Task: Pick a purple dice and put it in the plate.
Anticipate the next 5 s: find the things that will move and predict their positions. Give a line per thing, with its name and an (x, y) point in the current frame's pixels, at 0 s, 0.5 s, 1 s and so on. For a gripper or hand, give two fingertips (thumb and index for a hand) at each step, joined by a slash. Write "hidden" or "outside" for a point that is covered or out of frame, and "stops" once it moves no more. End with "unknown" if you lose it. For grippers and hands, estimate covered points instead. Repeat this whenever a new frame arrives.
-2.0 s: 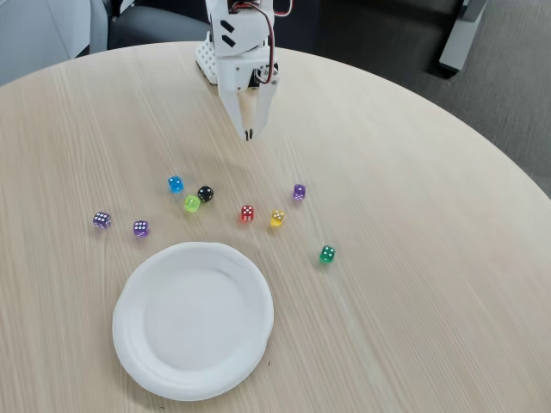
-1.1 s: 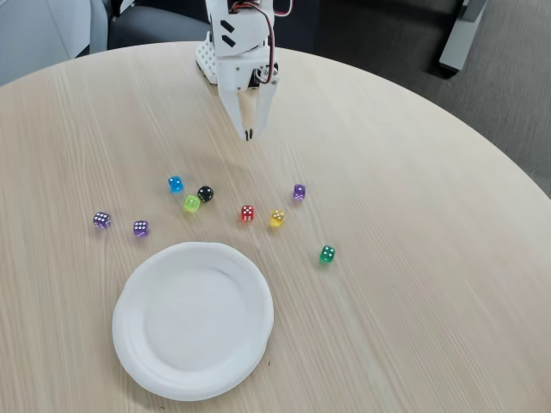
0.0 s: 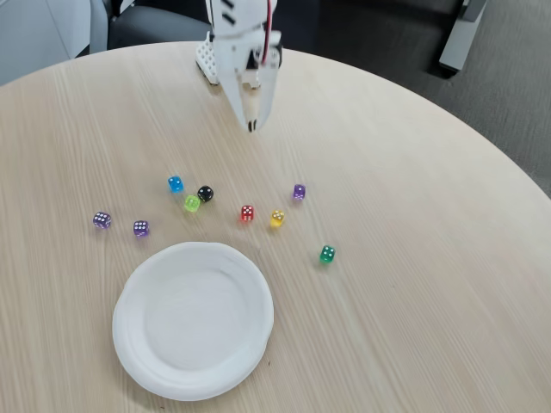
purple die: (299, 192) (299, 192) (299, 192) (299, 192) (299, 192) (299, 192) (299, 192) (299, 192) (292, 188) stops
red die: (247, 213) (247, 213) (247, 213) (247, 213) (247, 213) (231, 225) stops
gripper: (249, 132)/(251, 132) (262, 152)/(269, 153) (261, 186)/(266, 189) (253, 187)/(257, 190) (242, 188)/(258, 204) (217, 186)/(231, 213) (244, 187)/(264, 211) (281, 182)/(307, 201) (283, 181)/(300, 194) (283, 181)/(288, 185) (284, 180)/(288, 184)

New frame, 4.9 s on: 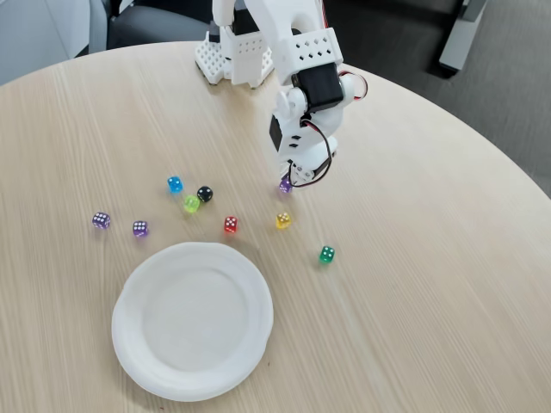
purple die: (286, 185) (307, 184) (249, 187) (178, 193) (87, 213) (114, 229) (150, 237) (186, 246) (192, 295) (170, 357) (170, 353)
human hand: outside outside outside (539, 373)/(532, 336) (519, 308)/(515, 280) (480, 374)/(467, 361) (472, 386)/(455, 376) (464, 397)/(444, 390) (483, 406)/(461, 400) (519, 410)/(498, 401) outside
gripper: (283, 180)/(287, 184) (308, 183)/(313, 186) (304, 184)/(310, 186) (180, 186)/(184, 189) (78, 208)/(81, 211) (158, 232)/(162, 235) (199, 252)/(204, 255) (206, 245)/(210, 248) (205, 246)/(222, 256) (206, 184)/(206, 184) (259, 151)/(259, 151)

